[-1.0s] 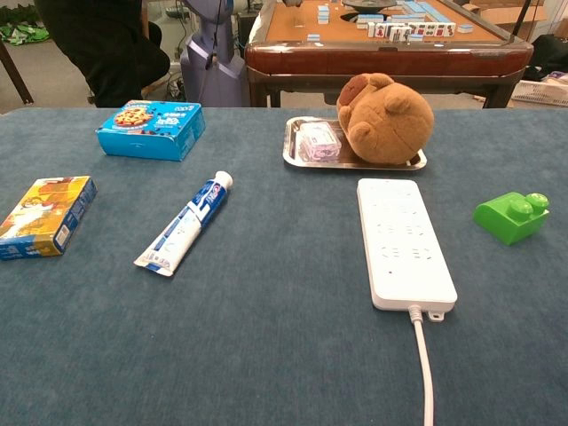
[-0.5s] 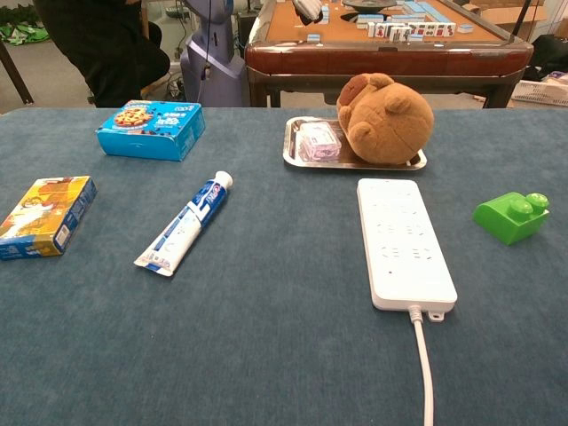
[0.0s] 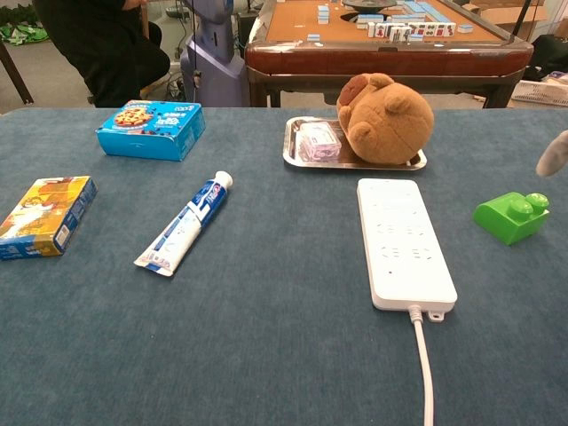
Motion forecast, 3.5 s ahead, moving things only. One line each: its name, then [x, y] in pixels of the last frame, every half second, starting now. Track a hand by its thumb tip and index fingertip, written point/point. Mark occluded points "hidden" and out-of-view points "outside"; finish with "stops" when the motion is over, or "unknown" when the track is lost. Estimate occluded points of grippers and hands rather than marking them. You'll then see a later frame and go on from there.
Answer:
right robot hand: [566, 176]/[542, 172] [497, 215]/[453, 232] [467, 240]/[431, 256] [453, 252]/[421, 268] [445, 255]/[416, 272] [440, 256]/[415, 275] [444, 244]/[416, 263] [514, 213]/[472, 210]
human hand on the left: [142, 2]/[145, 6] [143, 11]/[145, 20] [110, 62]/[106, 72] [111, 59]/[102, 67] [108, 54]/[102, 64] [93, 39]/[88, 49] [76, 37]/[69, 45] [100, 45]/[94, 54]

